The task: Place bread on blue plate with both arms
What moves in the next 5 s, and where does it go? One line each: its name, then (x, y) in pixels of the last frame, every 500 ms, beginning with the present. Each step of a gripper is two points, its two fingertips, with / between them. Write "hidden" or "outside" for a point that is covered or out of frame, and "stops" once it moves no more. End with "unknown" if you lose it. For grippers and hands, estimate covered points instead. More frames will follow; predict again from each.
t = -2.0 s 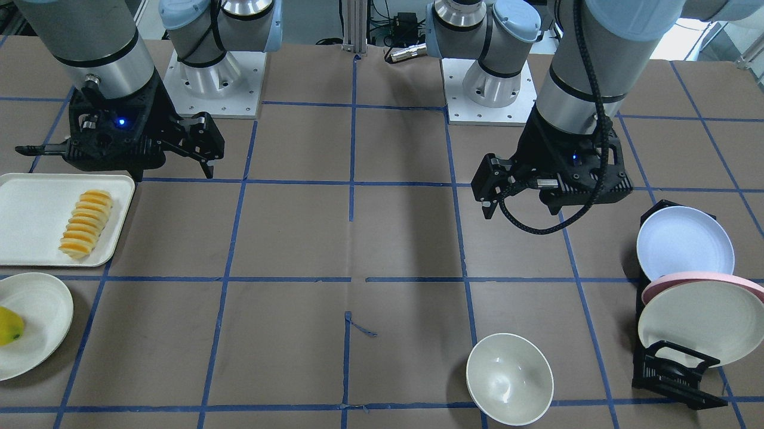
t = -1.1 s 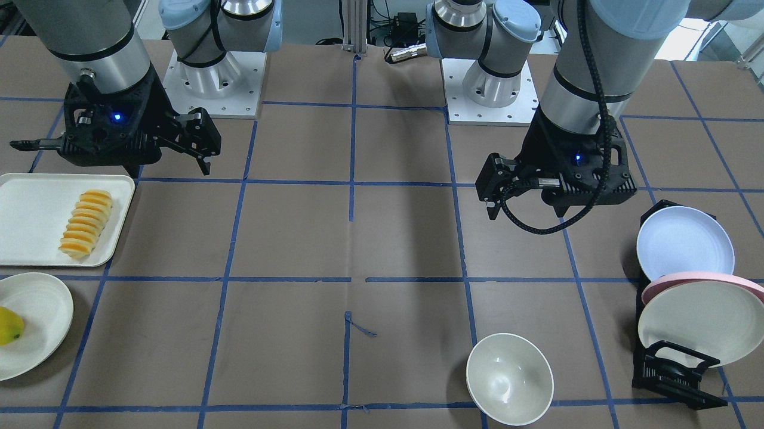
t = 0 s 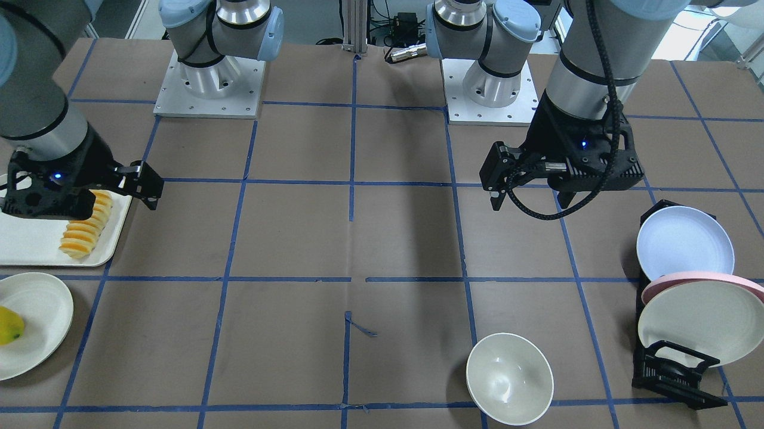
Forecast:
striped yellow bread: (86, 223) (86, 223) (86, 223) (86, 223) (86, 223) (86, 223) (86, 223) (86, 223) (81, 223) (73, 224) (69, 226)
blue plate: (685, 245) (685, 245) (685, 245) (685, 245) (685, 245) (685, 245) (686, 245) (686, 244) (686, 228) (686, 204) (664, 194)
robot's left gripper: (560, 205)/(499, 207) (663, 200)/(607, 214) (750, 173)/(717, 199) outside/(752, 190) (741, 191)/(728, 219) (725, 212)/(713, 237) (716, 220)/(709, 233) (705, 219)/(704, 221) (708, 212)/(708, 212) (722, 194)/(722, 194) (708, 153)/(708, 153)
robot's right gripper: (153, 205)/(96, 203) (114, 222)/(62, 222) (100, 232)/(51, 232) (91, 228)/(44, 229) (97, 228)/(52, 229) (98, 228)/(53, 229) (100, 229)/(55, 230) (108, 226)/(65, 227) (108, 225)/(75, 226) (84, 224)/(75, 225) (74, 229)/(65, 229)

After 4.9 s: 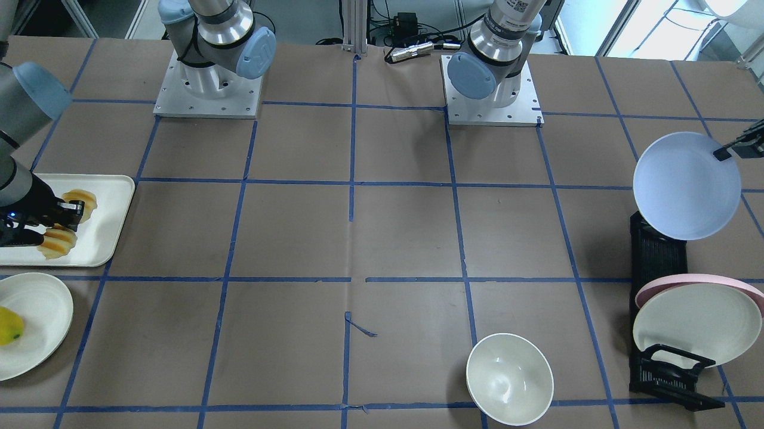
striped yellow bread: (67, 224) (74, 231) (82, 239) (102, 240) (132, 236) (171, 233) (207, 239) (243, 248) (313, 263) (329, 272) (345, 280)
blue plate: (686, 186) (598, 218) (509, 250) (443, 275) (395, 293) (362, 294) (356, 294) stops
robot's left gripper: (717, 158)/(717, 158) (646, 168)/(646, 168) (543, 209)/(543, 209) (471, 237)/(471, 237) (426, 255)/(426, 255) (387, 258)/(387, 258) (385, 253)/(378, 264) (419, 258)/(397, 285) (466, 205)/(431, 232) (487, 177)/(447, 199) (526, 184)/(474, 192)
robot's right gripper: (75, 227)/(66, 227) (76, 238)/(67, 238) (86, 244)/(78, 245) (111, 246)/(103, 247) (140, 241)/(132, 241) (178, 237)/(171, 237) (208, 239)/(201, 238) (246, 250)/(240, 250) (318, 266)/(312, 266) (338, 278)/(331, 278) (360, 280)/(321, 278)

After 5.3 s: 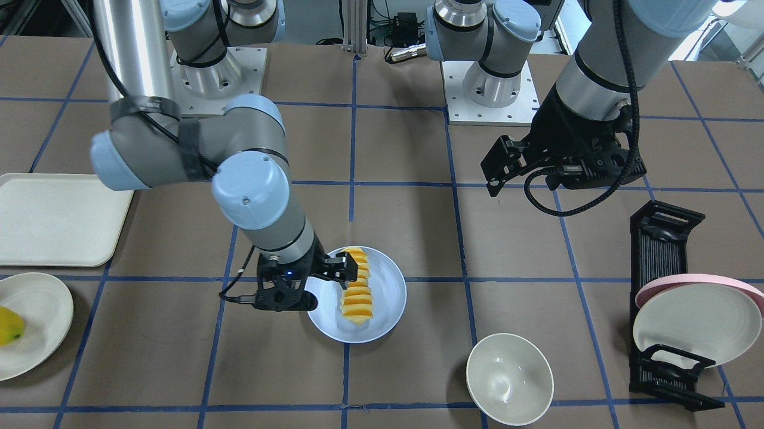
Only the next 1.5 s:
robot's left gripper: (545, 185)/(492, 191) (552, 186)/(499, 191) (561, 176)/(506, 182) (570, 167)/(512, 172)
robot's right gripper: (342, 283)/(296, 283) (231, 228)/(171, 232) (189, 160)/(125, 162) (187, 171)/(123, 172)

